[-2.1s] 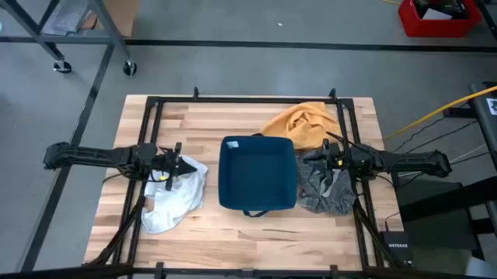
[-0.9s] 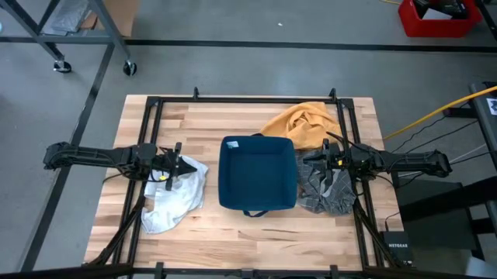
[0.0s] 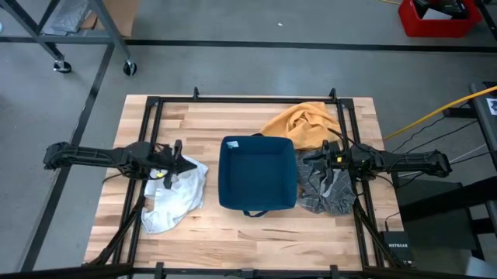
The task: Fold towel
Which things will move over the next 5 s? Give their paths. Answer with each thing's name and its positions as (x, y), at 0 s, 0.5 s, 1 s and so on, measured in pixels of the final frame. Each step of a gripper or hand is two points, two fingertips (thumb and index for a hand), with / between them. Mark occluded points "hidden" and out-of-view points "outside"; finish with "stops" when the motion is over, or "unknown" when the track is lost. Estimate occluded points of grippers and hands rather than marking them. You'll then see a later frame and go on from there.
robot's left gripper: (198, 167)/(198, 167) (192, 158)/(192, 158) (183, 151)/(183, 151) (183, 151)/(183, 151) (177, 147)/(177, 147) (168, 143)/(168, 143) (168, 154)/(168, 154) (166, 154)/(167, 157) (160, 160)/(162, 161) (162, 175)/(163, 176) (156, 188)/(160, 189)

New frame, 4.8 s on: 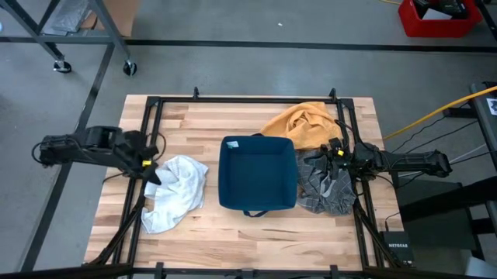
white towel: (175, 194) (175, 194) (175, 194) (175, 194) (175, 194) (176, 194) (179, 195) (181, 195) (186, 194) (189, 190) (190, 180)
robot's left gripper: (159, 184)/(161, 185) (155, 193)/(159, 194) (157, 194)/(162, 195) (156, 195)/(161, 196) (156, 193)/(161, 194) (164, 192)/(169, 193) (178, 193)/(183, 194) (182, 194)/(183, 194) (200, 197)/(200, 197) (202, 162)/(202, 162) (203, 149)/(203, 149)
robot's right gripper: (304, 162)/(303, 161) (304, 164)/(303, 163) (304, 168)/(304, 167) (305, 169)/(304, 167) (305, 169)/(304, 167) (305, 169)/(304, 167) (305, 169)/(304, 167) (305, 169)/(304, 167) (305, 168)/(304, 166) (307, 163)/(306, 162) (313, 152)/(312, 150)

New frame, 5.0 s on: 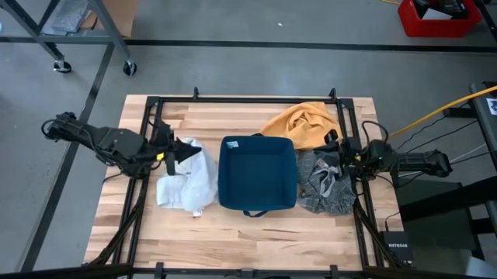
white towel: (190, 180) (190, 177) (189, 167) (185, 157) (179, 151) (182, 152) (189, 148) (193, 145) stops
robot's left gripper: (203, 149)/(203, 149) (202, 143)/(202, 143) (182, 113)/(182, 113) (159, 95)/(159, 95) (144, 84)/(144, 84) (156, 88)/(156, 88) (176, 82)/(176, 82) stops
robot's right gripper: (313, 152)/(312, 150) (300, 148)/(299, 143) (256, 155)/(255, 143) (226, 160)/(225, 148) (220, 167)/(220, 155) (221, 178)/(221, 166) (223, 172)/(224, 161) (226, 165)/(226, 155) (224, 165)/(224, 155) (223, 158)/(223, 151) (224, 142)/(225, 136)

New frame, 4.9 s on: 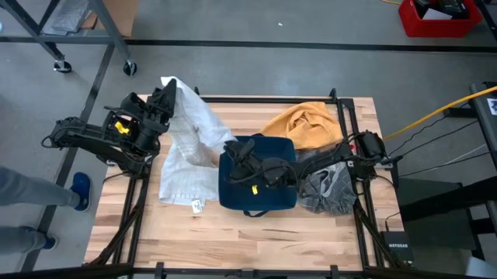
white towel: (193, 144) (194, 144) (195, 144) (197, 144) (198, 146) (198, 151) (197, 155) stops
robot's left gripper: (176, 81)/(176, 81) (175, 82)/(175, 82) (180, 86)/(180, 86) (182, 87)/(182, 87) (189, 93)/(189, 93) (192, 101)/(192, 101) (190, 99)/(190, 99) (190, 99)/(190, 99) (189, 106)/(189, 106) (187, 105)/(187, 105) (181, 102)/(181, 102)
robot's right gripper: (224, 145)/(225, 139) (224, 147)/(225, 141) (230, 133)/(232, 129) (239, 126)/(239, 126) (250, 118)/(250, 118) (254, 111)/(255, 110) (246, 128)/(254, 122) (231, 177)/(236, 168) (225, 190)/(228, 182) (221, 188)/(225, 184) (218, 171)/(221, 169)

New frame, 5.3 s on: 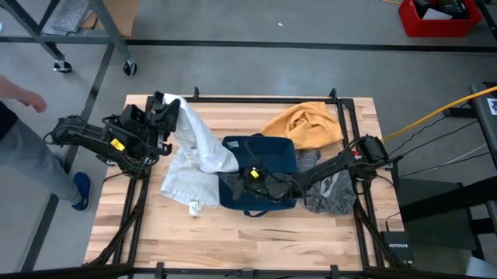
white towel: (196, 157) (195, 156) (195, 157) (197, 161) (212, 165) (221, 167) (222, 162) stops
passer-by's hand: (28, 105)/(40, 111) (23, 83)/(34, 89) (8, 41)/(18, 46) (8, 23)/(16, 26) outside (2, 13)/(9, 10) outside outside outside outside outside
robot's left gripper: (179, 101)/(179, 101) (177, 99)/(177, 99) (177, 100)/(177, 100) (181, 110)/(181, 111) (193, 132)/(193, 133) (204, 151)/(204, 152) (201, 160)/(201, 162) (192, 159)/(193, 166) (198, 166)/(199, 170) (199, 167)/(200, 171) (202, 156)/(204, 159)
robot's right gripper: (217, 171)/(221, 167) (218, 167)/(221, 163) (210, 167)/(211, 163) (212, 154)/(213, 153) (237, 124)/(237, 124) (245, 115)/(245, 115) (245, 106)/(245, 106) stops

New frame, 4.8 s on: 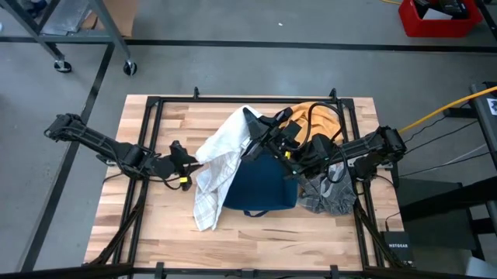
robot's left gripper: (202, 160)/(204, 164) (205, 159)/(207, 163) (205, 152)/(208, 156) (198, 149)/(201, 152) (196, 156)/(197, 158) (200, 164)/(204, 170) (202, 156)/(208, 164) (204, 152)/(211, 157) (199, 146)/(207, 151) (198, 151)/(205, 156) (204, 164)/(208, 169)

